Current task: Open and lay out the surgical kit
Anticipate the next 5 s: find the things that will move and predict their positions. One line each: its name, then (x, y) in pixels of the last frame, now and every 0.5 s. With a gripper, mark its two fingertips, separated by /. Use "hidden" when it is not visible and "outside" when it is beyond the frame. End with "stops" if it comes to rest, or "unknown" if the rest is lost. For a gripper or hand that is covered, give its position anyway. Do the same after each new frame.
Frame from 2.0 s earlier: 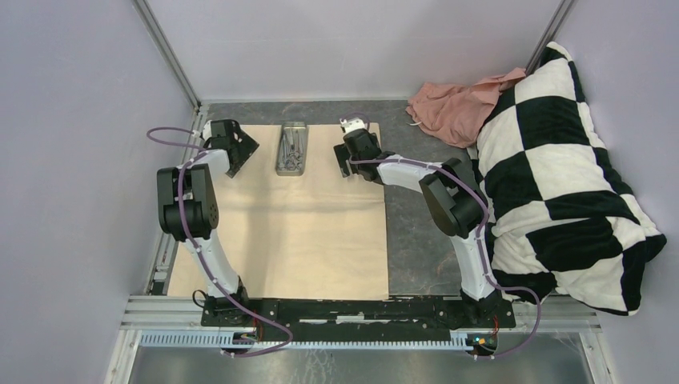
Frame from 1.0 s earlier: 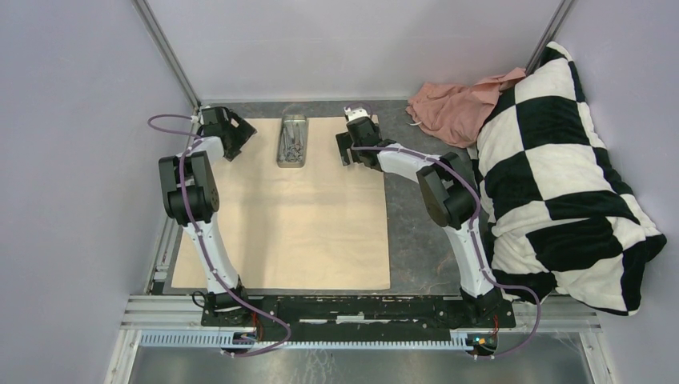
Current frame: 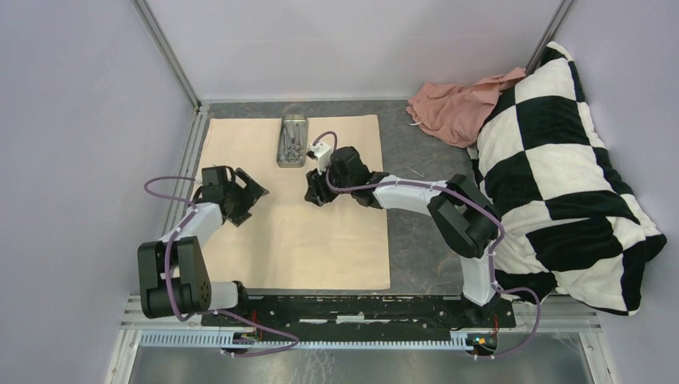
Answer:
robot's left gripper: (251, 213)/(266, 192) (245, 229)/(260, 206) (240, 242)/(254, 217) (230, 199)/(247, 177) (230, 187)/(248, 167) (218, 203)/(234, 182) (224, 190)/(244, 170) (217, 204)/(234, 184) (214, 201)/(233, 181) (242, 180)/(259, 162) (243, 177)/(257, 159)
robot's right gripper: (305, 198)/(313, 191) (316, 198)/(325, 191) (326, 184)/(336, 179) (322, 189)/(337, 180) (309, 206)/(325, 188) (320, 217)/(338, 199) (329, 220)/(350, 201) (344, 227)/(364, 208) (356, 237)/(377, 218) (298, 234)/(315, 212) (292, 253)/(305, 232)

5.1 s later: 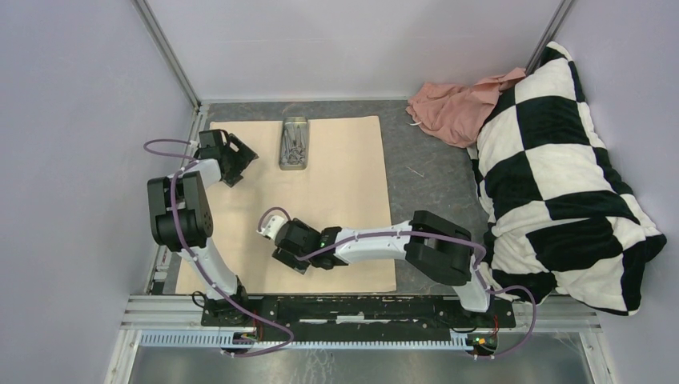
robot's left gripper: (241, 176)/(256, 157) (240, 173)/(254, 155) (240, 173)/(253, 154) (239, 173)/(252, 153) (238, 173)/(251, 152) (237, 164)/(258, 147) (269, 201)/(285, 182) (265, 217)/(281, 197) (256, 218)/(273, 198) (249, 232)/(267, 212) (261, 220)/(279, 202)
robot's right gripper: (297, 260)/(308, 240) (303, 262)/(317, 240) (302, 234)/(314, 220) (312, 254)/(323, 242) (323, 263)/(336, 246) (331, 226)/(353, 210) (319, 224)/(334, 213) (320, 218)/(335, 210) (328, 219)/(345, 208) (353, 227)/(371, 217) (336, 236)/(352, 223)

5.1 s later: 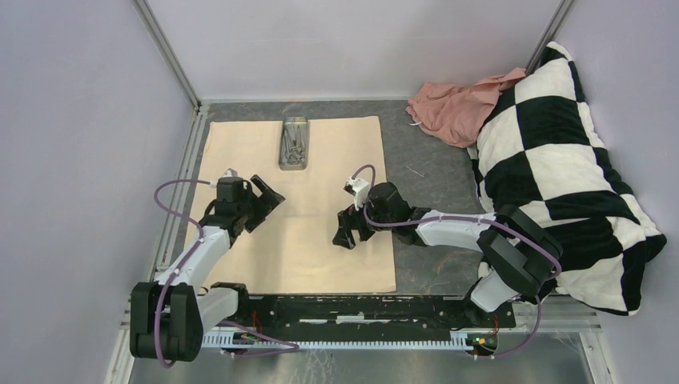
robot's left gripper: (265, 216)/(283, 198) (274, 205)/(290, 188) (268, 205)/(284, 187) (274, 200)/(292, 183) (278, 211)/(296, 194) (254, 186)/(274, 167) (223, 221)/(239, 197) (223, 248)/(234, 222) (217, 243)/(228, 215) (239, 184)/(256, 166) (265, 151)/(282, 143)
robot's right gripper: (333, 242)/(349, 228) (327, 263)/(341, 248) (339, 267)/(354, 252) (350, 264)/(367, 248) (366, 267)/(383, 251) (350, 253)/(369, 233) (319, 237)/(336, 214) (328, 248)/(346, 227) (343, 251)/(362, 230) (330, 165)/(356, 156) (351, 169)/(374, 156)

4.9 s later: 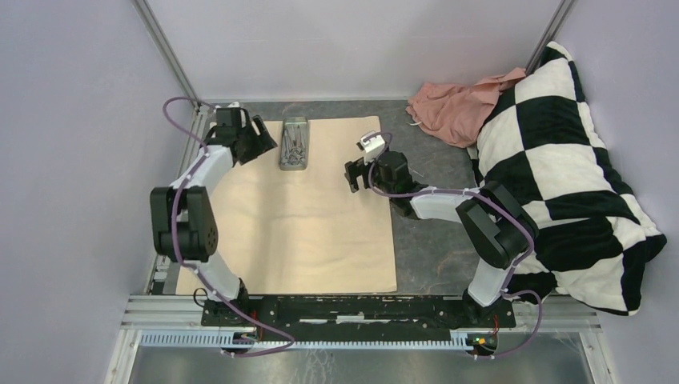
metal instrument tray: (294, 143) (294, 143) (294, 144) (295, 147) (308, 164) (330, 225) (356, 244) (364, 249) stops
steel surgical scissors: (294, 146) (294, 146) (294, 147) (295, 150) (308, 168) (329, 230) (354, 250) (362, 254) stops
robot's left gripper: (258, 155)/(276, 145) (274, 151)/(287, 147) (280, 148)/(283, 147) (284, 151)/(284, 151) (293, 168)/(293, 168) (317, 225)/(317, 225) (341, 242)/(341, 242) (349, 246)/(351, 247) (343, 241)/(360, 245) (360, 248)/(367, 249) (352, 254)/(364, 255)
robot's right gripper: (347, 173)/(370, 159) (351, 162)/(373, 149) (351, 162)/(372, 150) (354, 158)/(377, 146) (374, 162)/(399, 152) (395, 163)/(422, 156) (396, 163)/(423, 156) (395, 164)/(422, 158) stops

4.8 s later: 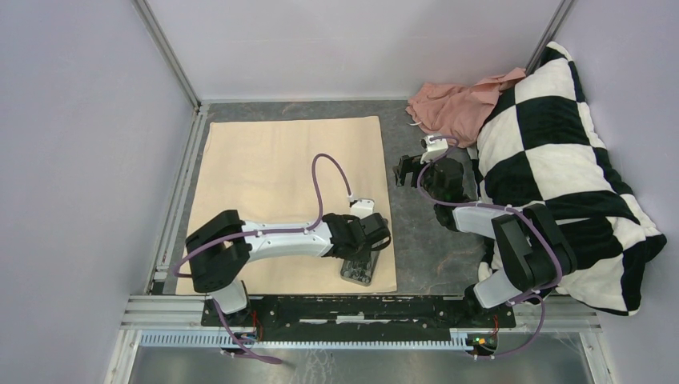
steel surgical scissors: (363, 255) (363, 255) (363, 255) (363, 255) (363, 255) (363, 255) (363, 255) (363, 255) hidden (355, 217) (359, 183)
robot's left gripper: (356, 253)/(365, 255) (350, 255)/(363, 257) (359, 257)/(362, 257) (360, 257)/(362, 257) (360, 253)/(362, 253) (361, 253)/(363, 254) (360, 256)/(364, 256) (361, 256)/(364, 256) (363, 252)/(365, 253) (359, 243)/(361, 243) (353, 173)/(355, 173)

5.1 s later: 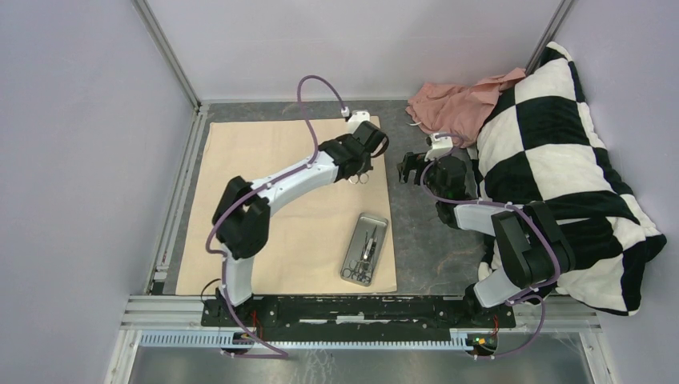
robot's left gripper: (359, 162)/(360, 162) (365, 154)/(367, 154) (364, 157)/(366, 157) (366, 157)/(368, 157) (362, 158)/(372, 158) (340, 177)/(360, 179) (363, 228)/(377, 233) (363, 240)/(371, 243) (361, 249)/(369, 252) stops

